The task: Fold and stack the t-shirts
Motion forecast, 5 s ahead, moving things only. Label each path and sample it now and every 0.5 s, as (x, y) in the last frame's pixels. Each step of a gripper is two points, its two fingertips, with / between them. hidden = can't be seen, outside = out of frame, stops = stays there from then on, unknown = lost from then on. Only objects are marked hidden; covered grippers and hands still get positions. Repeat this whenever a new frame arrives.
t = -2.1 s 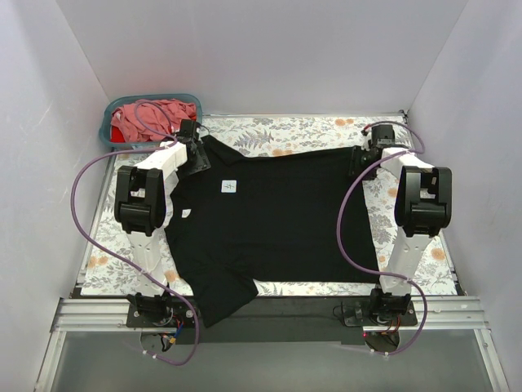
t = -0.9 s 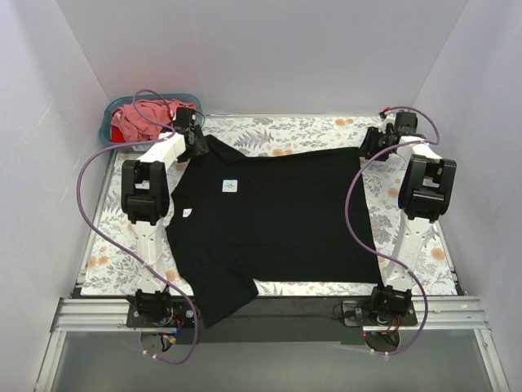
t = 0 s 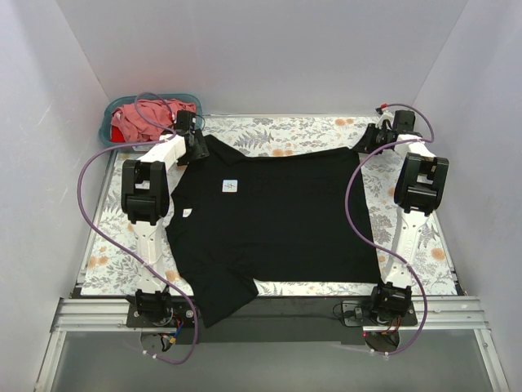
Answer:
black t-shirt: (264, 221) (264, 221) (264, 221) (264, 221) (265, 221) (265, 222) (264, 227) (264, 231) (263, 235) stops
robot's left gripper: (187, 163)/(203, 158) (187, 164)/(203, 159) (188, 160)/(202, 155) (193, 158)/(194, 157) (192, 158)/(194, 158) (188, 155)/(189, 154) (183, 170)/(184, 169) (182, 183)/(184, 183) (183, 191)/(185, 191) (182, 186)/(184, 185) (181, 185)/(183, 184)
robot's right gripper: (352, 150)/(353, 150) (355, 150)/(355, 150) (358, 150)/(358, 150) (358, 150)/(358, 150) (362, 147)/(362, 147) (367, 145)/(367, 145) (371, 159)/(371, 159) (374, 166)/(374, 166) (372, 182)/(372, 182) (372, 187)/(372, 187) (370, 193)/(370, 193)

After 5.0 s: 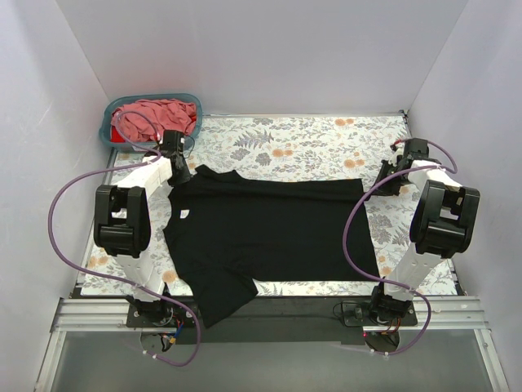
robot's left gripper: (181, 183)/(183, 182) (178, 180)/(180, 179) (179, 192)/(181, 191) (178, 189)/(180, 188) (179, 198)/(181, 197) (171, 186)/(189, 178) (182, 174)/(195, 167) (188, 177)/(196, 173) (193, 176)/(197, 174) (194, 176)/(196, 175) (191, 171)/(193, 170)
robot's right gripper: (370, 193)/(370, 193) (366, 197)/(366, 197) (365, 203)/(365, 203) (367, 194)/(367, 194) (366, 198)/(366, 198) (348, 177)/(359, 180) (279, 169)/(287, 166) (248, 175)/(254, 171) (236, 178)/(241, 175) (231, 176)/(236, 173) (234, 180)/(239, 177)

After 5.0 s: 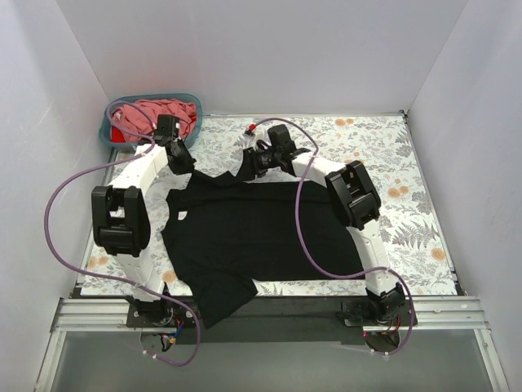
robot's left gripper: (191, 171)/(193, 170) (195, 199)/(196, 198) (204, 240)/(205, 238) (206, 250)/(207, 248) (179, 228)/(191, 215) (174, 207)/(181, 201) (173, 206)/(180, 200) (170, 189)/(171, 188) (169, 189)/(172, 188) (160, 183)/(174, 176) (179, 229)/(191, 218)
robot's right gripper: (234, 180)/(239, 177) (268, 180)/(276, 175) (302, 197)/(312, 193) (307, 201)/(318, 198) (330, 202)/(341, 203) (342, 197)/(350, 200) (340, 197)/(347, 201) (343, 205)/(351, 209) (344, 203)/(351, 207) (340, 200)/(349, 204) (277, 212)/(283, 213)

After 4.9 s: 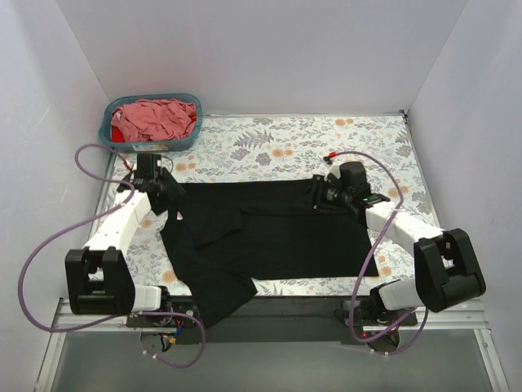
black t-shirt: (262, 236) (262, 236) (262, 236) (262, 236) (262, 236) (262, 236) (262, 236) (263, 229) (273, 201) (276, 192) (276, 192)
robot's left gripper: (169, 208)/(183, 197) (191, 236)/(199, 229) (193, 243)/(200, 236) (195, 242)/(199, 238) (194, 244)/(195, 243) (188, 245)/(193, 241) (181, 206)/(192, 196) (191, 196)/(202, 189) (207, 162)/(219, 153) (194, 169)/(212, 158) (185, 229)/(198, 220)
robot's right gripper: (295, 203)/(302, 204) (241, 226)/(246, 226) (238, 228)/(243, 230) (237, 229)/(241, 230) (240, 230)/(240, 230) (242, 231)/(245, 231) (285, 194)/(294, 193) (333, 190)/(344, 193) (345, 154)/(354, 159) (358, 159)/(372, 164) (360, 216)/(375, 221)

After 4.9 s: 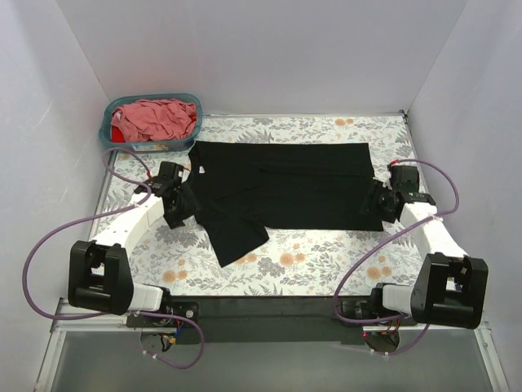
black t-shirt: (276, 192) (276, 192) (276, 193) (276, 194) (276, 195) (276, 195) (276, 196) (275, 197) (274, 205) (273, 192) (272, 188)
robot's left gripper: (184, 223)/(199, 214) (191, 228)/(202, 221) (199, 219)/(200, 218) (196, 227)/(198, 226) (196, 227)/(198, 226) (196, 228)/(198, 227) (196, 229)/(197, 228) (195, 230)/(197, 229) (195, 230)/(196, 229) (193, 202)/(194, 201) (193, 189)/(195, 187)
robot's right gripper: (361, 210)/(375, 216) (360, 219)/(374, 224) (365, 220)/(379, 226) (372, 227)/(383, 232) (374, 226)/(383, 231) (379, 220)/(387, 226) (378, 222)/(385, 227) (380, 228)/(380, 228) (386, 231)/(386, 231) (385, 198)/(385, 198) (383, 183)/(383, 183)

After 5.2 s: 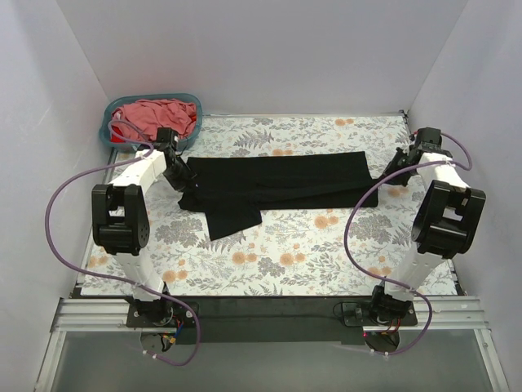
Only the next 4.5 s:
robot's left gripper: (193, 191)/(195, 189) (193, 193)/(195, 192) (181, 189)/(196, 177) (204, 214)/(222, 207) (217, 231)/(229, 229) (223, 225)/(226, 224) (227, 159)/(229, 159) (215, 163)/(236, 159) (177, 194)/(196, 180) (180, 207)/(196, 192)
robot's right gripper: (379, 180)/(379, 180) (375, 183)/(375, 183) (369, 173)/(380, 179) (336, 201)/(354, 204) (326, 222)/(345, 223) (326, 221)/(346, 222) (325, 220)/(344, 220) (331, 208)/(350, 209) (355, 187)/(367, 194) (350, 186)/(360, 194)

